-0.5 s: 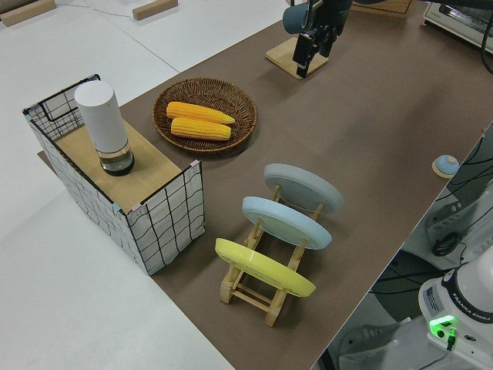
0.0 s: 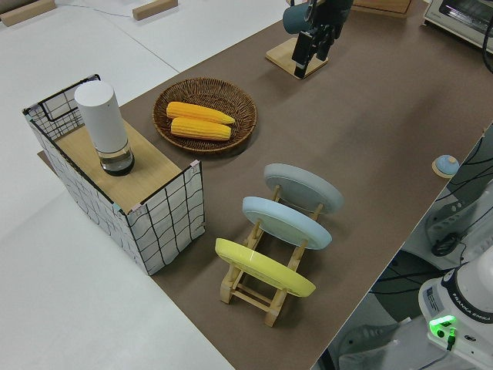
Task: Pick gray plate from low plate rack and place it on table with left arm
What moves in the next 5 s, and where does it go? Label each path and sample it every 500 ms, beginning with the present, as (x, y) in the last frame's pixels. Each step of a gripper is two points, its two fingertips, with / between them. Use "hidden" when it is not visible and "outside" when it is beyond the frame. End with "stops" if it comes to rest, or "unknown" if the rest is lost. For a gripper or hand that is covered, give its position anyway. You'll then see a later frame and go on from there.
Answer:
gray plate: (303, 188) (303, 188) (303, 188) (303, 188) (303, 188) (303, 185) (302, 180) (312, 154) (331, 130) (350, 130) (352, 139)
black robot gripper: (300, 77)/(320, 59) (297, 96)/(318, 82) (293, 115)/(315, 104) (291, 137)/(312, 128) (292, 163)/(309, 155) (292, 175)/(304, 168) (292, 171)/(298, 165) (302, 148)/(306, 144) (320, 129)/(323, 125) (337, 135)/(340, 130) (332, 134)/(340, 124)

